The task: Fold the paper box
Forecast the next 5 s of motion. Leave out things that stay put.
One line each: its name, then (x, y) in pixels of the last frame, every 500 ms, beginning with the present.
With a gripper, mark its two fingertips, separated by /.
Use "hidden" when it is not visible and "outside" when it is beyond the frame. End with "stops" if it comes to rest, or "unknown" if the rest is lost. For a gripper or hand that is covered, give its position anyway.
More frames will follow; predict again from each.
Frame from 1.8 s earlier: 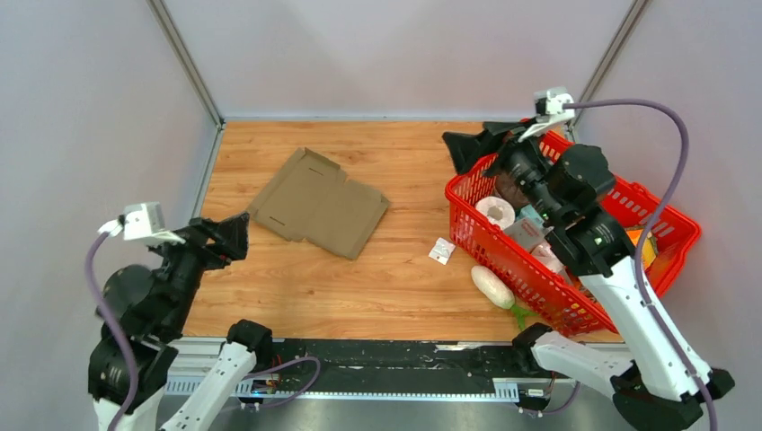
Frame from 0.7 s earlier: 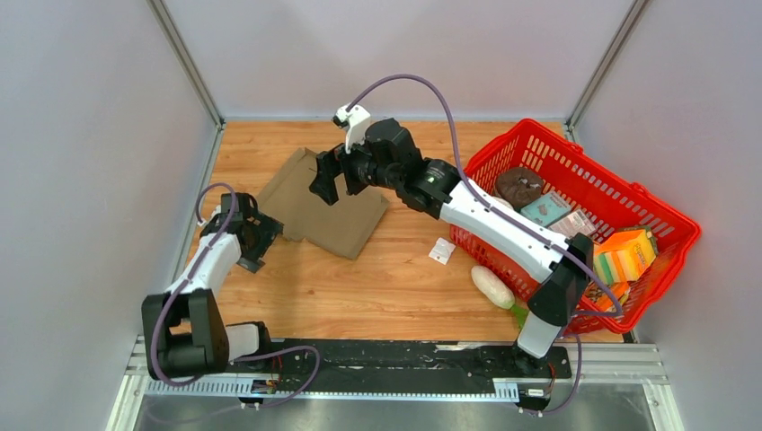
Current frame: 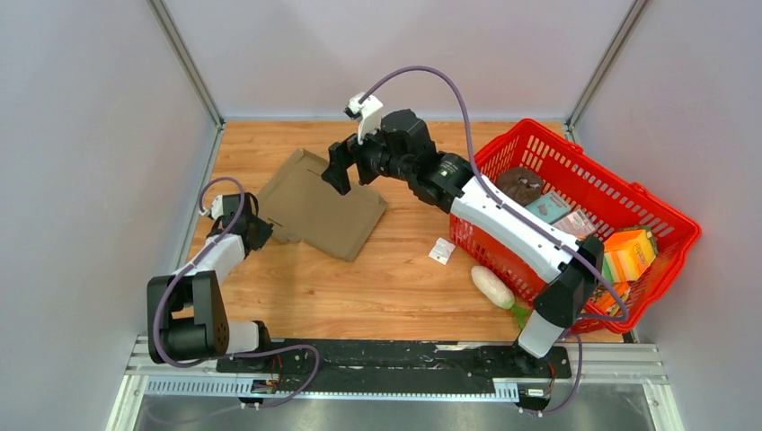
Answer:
brown cardboard box: (318, 205) (317, 210) (329, 231) (341, 244) (340, 248) (338, 253) (346, 243) (354, 239) (353, 240) (350, 237) (347, 238)
robot's left gripper: (267, 233)/(267, 233) (261, 212)/(261, 212) (277, 219)/(277, 219) (284, 224)/(284, 224) (290, 227)/(290, 227) (285, 228)/(285, 228) (270, 222)/(277, 222) (298, 168)/(303, 169) (322, 171)/(322, 171) (319, 176)/(326, 177) (308, 171)/(308, 171)
robot's right gripper: (324, 175)/(352, 153) (330, 203)/(349, 172) (318, 196)/(329, 162) (331, 193)/(336, 164) (324, 208)/(325, 184) (328, 202)/(328, 197) (336, 187)/(336, 187) (350, 190)/(350, 190) (350, 188)/(350, 188) (348, 185)/(348, 185) (343, 188)/(343, 188)

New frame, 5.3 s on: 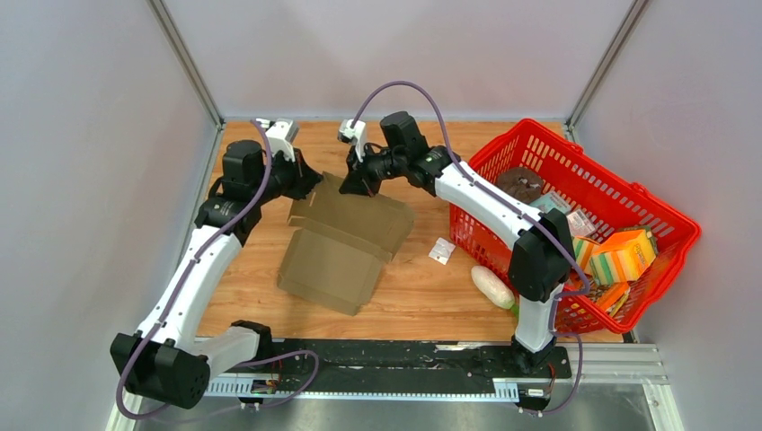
brown cardboard box: (343, 242) (345, 244) (346, 243) (350, 237) (350, 237) (354, 239) (357, 242) (357, 243) (358, 244) (359, 248) (360, 258)
robot's left gripper: (321, 176)/(321, 176) (330, 184)/(330, 184) (281, 218)/(287, 217) (288, 224)/(288, 224) (299, 215)/(299, 215) (311, 223)/(311, 223) (298, 192)/(311, 191) (325, 179)/(338, 181) (328, 179)/(338, 182) (332, 183)/(332, 183) (326, 205)/(326, 205)
robot's right gripper: (340, 190)/(340, 190) (343, 195)/(343, 195) (346, 190)/(346, 189) (350, 185)/(350, 185) (351, 185)/(351, 185) (350, 185)/(350, 185) (355, 189)/(355, 189) (354, 190)/(354, 190) (354, 192)/(354, 192) (354, 192)/(356, 187) (365, 163)/(394, 154)

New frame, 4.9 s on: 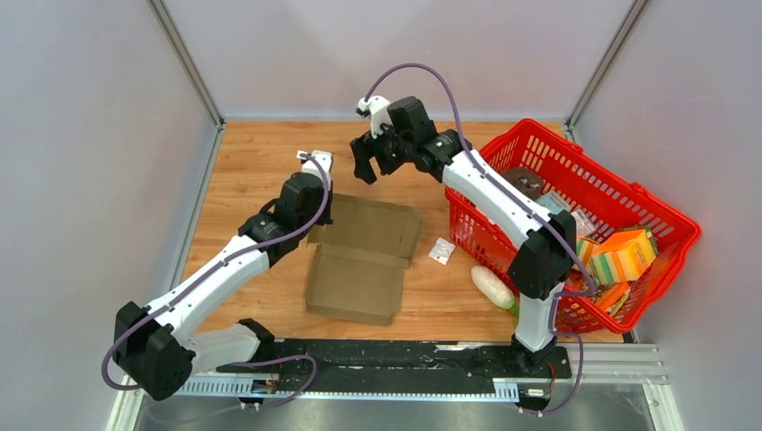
brown cardboard box: (361, 257) (360, 261) (353, 261) (352, 262) (351, 264) (354, 265) (368, 259) (357, 231) (360, 221) (361, 216) (360, 213)
robot's left gripper: (328, 201)/(328, 201) (317, 211)/(317, 211) (308, 214)/(308, 214) (308, 217)/(308, 217) (308, 218)/(308, 218) (309, 219)/(309, 219) (303, 221)/(314, 220) (271, 235)/(285, 230) (285, 247)/(302, 243) (299, 228)/(315, 226) (305, 222)/(317, 220)
robot's right gripper: (358, 173)/(380, 156) (365, 190)/(392, 202) (354, 199)/(377, 218) (345, 200)/(356, 217) (342, 208)/(347, 216) (343, 208)/(347, 214) (345, 205)/(345, 205) (334, 188)/(335, 188) stops

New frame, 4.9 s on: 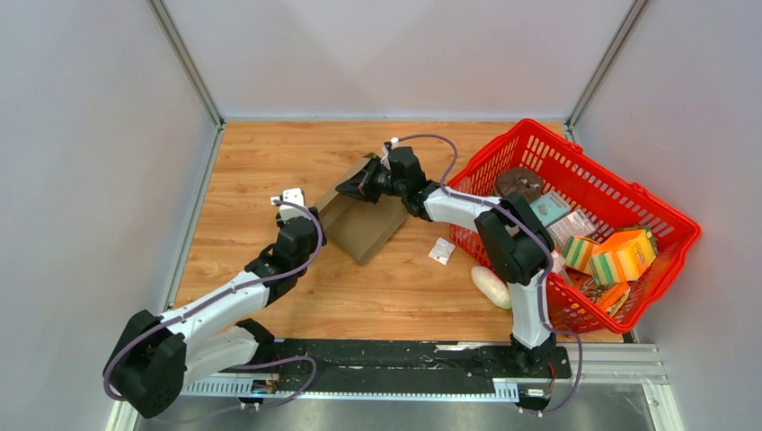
robot's left gripper: (303, 223)/(319, 221) (305, 219)/(317, 216) (284, 223)/(303, 217) (304, 221)/(322, 218) (314, 213)/(324, 212) (304, 212)/(318, 209) (309, 209)/(310, 209) stops
robot's right gripper: (337, 188)/(337, 188) (338, 188)/(338, 188) (333, 183)/(334, 183) (333, 183)/(333, 183) (335, 181)/(335, 181) (335, 181)/(335, 181) (334, 180)/(334, 180) (334, 184)/(334, 184) (335, 186)/(335, 186) (337, 187)/(342, 192) (354, 174)/(376, 170)

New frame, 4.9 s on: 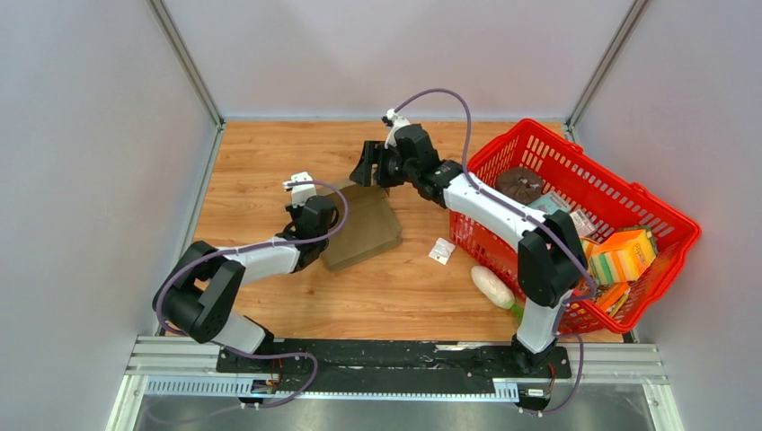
robot's right gripper: (351, 177)/(373, 176) (362, 173)/(380, 166) (366, 174)/(381, 172) (364, 175)/(370, 175) (367, 173)/(368, 173) (367, 177)/(381, 177) (372, 184)/(376, 183) (366, 192)/(366, 192) (376, 192)/(376, 192) (373, 185)/(373, 185) (369, 188)/(369, 188)

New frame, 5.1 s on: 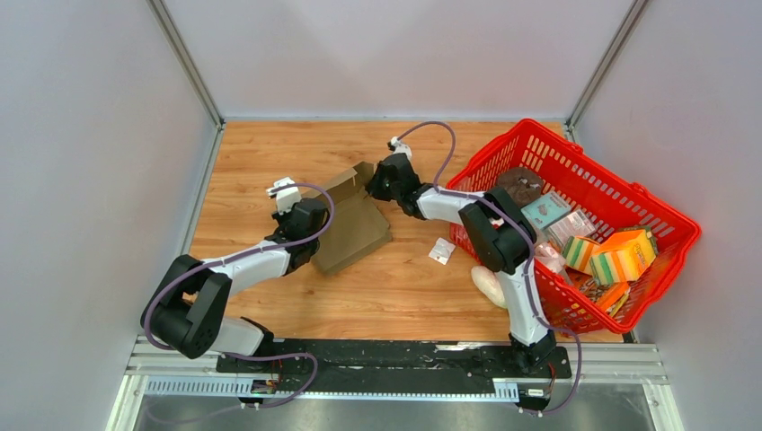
robot's right gripper: (366, 187)/(367, 188) (350, 197)/(352, 197) (371, 181)/(385, 180) (371, 175)/(383, 172) (370, 176)/(370, 176) (368, 182)/(369, 182) (364, 184)/(371, 183) (365, 195)/(378, 192) (371, 201)/(379, 199) (379, 207)/(379, 207) (382, 202)/(391, 201)

